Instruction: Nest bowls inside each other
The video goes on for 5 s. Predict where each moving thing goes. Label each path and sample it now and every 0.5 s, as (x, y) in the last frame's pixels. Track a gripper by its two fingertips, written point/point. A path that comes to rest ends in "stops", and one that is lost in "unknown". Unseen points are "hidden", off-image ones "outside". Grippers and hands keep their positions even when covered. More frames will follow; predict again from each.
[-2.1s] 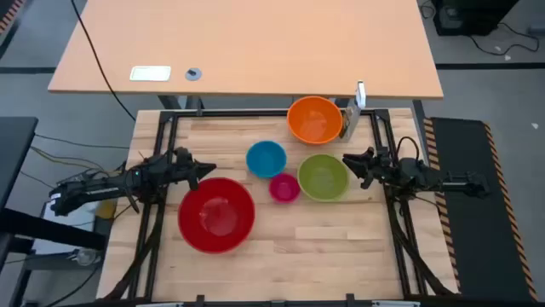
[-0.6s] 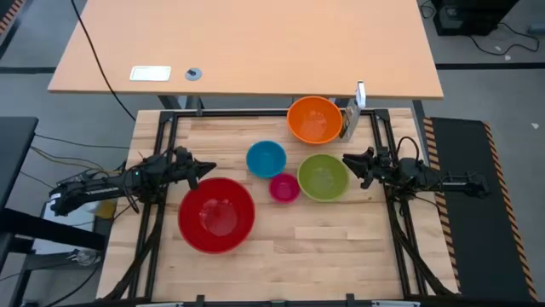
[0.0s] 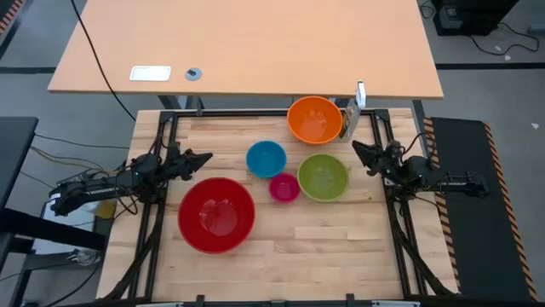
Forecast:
orange bowl: (314, 120) (314, 120) (314, 120) (314, 120) (314, 120) (305, 122) (296, 123) (258, 167) (226, 192) (221, 204) (221, 212)
robot's left gripper: (212, 155)/(212, 155) (211, 148)/(210, 148) (223, 138)/(223, 138) (230, 130)/(233, 131) (234, 140)/(236, 142) (235, 145)/(237, 146) (224, 142)/(226, 142) (215, 138)/(216, 139) (209, 139)/(208, 140) (209, 141)/(209, 143) (210, 144)/(210, 145)
robot's right gripper: (353, 143)/(353, 141) (365, 133)/(363, 132) (336, 135)/(339, 134) (310, 148)/(314, 140) (307, 146)/(312, 136) (309, 146)/(309, 145) (299, 149)/(299, 149) (271, 196)/(270, 194) (242, 225)/(241, 223) (232, 240)/(231, 236) (241, 222)/(240, 206)

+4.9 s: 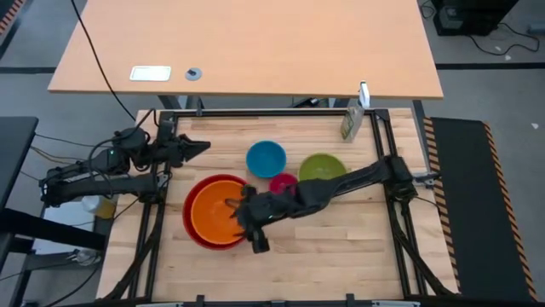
green bowl: (324, 177) (324, 177) (324, 177) (324, 177) (324, 180) (306, 168) (262, 194) (222, 210) stops
robot's left gripper: (210, 144)/(209, 145) (220, 144)/(221, 145) (234, 150)/(236, 150) (236, 149)/(238, 150) (236, 149)/(238, 150) (235, 146)/(237, 146) (229, 134)/(231, 134) (225, 128)/(226, 128) (226, 133)/(227, 134) stops
robot's right gripper: (233, 234)/(231, 219) (287, 188)/(289, 178) (332, 175)/(338, 169) (338, 172)/(346, 167) (341, 169)/(341, 169) (322, 156)/(322, 156) (276, 182)/(277, 181) (235, 188)/(236, 186) (259, 166)/(267, 159) (278, 146)/(285, 140) (283, 161)/(288, 156)

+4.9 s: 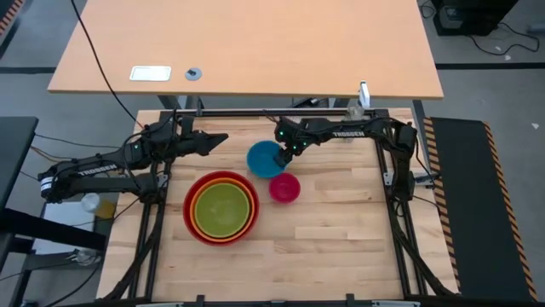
blue bowl: (267, 159) (267, 167) (243, 178) (223, 203) (221, 210) (221, 210) (221, 210) (221, 210) (221, 210) (228, 208) (229, 207)
small pink bowl: (284, 188) (300, 213) (305, 221) (305, 221) (305, 221) (308, 221) (300, 213) (252, 200) (227, 201) (231, 206) (230, 208)
robot's left gripper: (225, 135)/(227, 135) (225, 135)/(227, 135) (225, 135)/(227, 135) (226, 137)/(228, 138) (226, 137)/(228, 138) (226, 137)/(228, 138) (226, 137)/(228, 138) (226, 147)/(226, 151) (200, 147)/(202, 152) (204, 157)/(206, 162) (221, 175)/(222, 181)
robot's right gripper: (281, 159)/(288, 153) (279, 156)/(279, 155) (254, 166)/(254, 166) (236, 190)/(239, 185) (286, 199)/(288, 189) (308, 213)/(308, 203) (302, 203)/(302, 202) (255, 189)/(256, 189) (230, 193)/(230, 192) (237, 198)/(241, 192) (266, 174)/(270, 165)

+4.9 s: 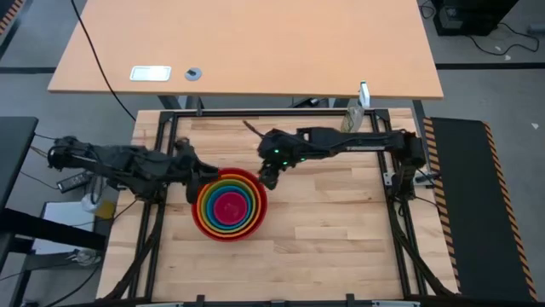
robot's left gripper: (218, 169)/(220, 175) (207, 167)/(208, 172) (195, 148)/(196, 152) (210, 163)/(210, 164) (204, 159)/(204, 159) (202, 159)/(202, 159) (199, 155)/(199, 155) (207, 165)/(207, 166) stops
robot's right gripper: (257, 175)/(262, 166) (289, 176)/(292, 169) (315, 157)/(315, 154) (325, 155)/(324, 154) (335, 148)/(334, 147) (341, 136)/(340, 135) (339, 138)/(339, 136) (338, 139)/(339, 137) (339, 136)/(340, 133) (343, 140)/(343, 137) (347, 146)/(347, 142)

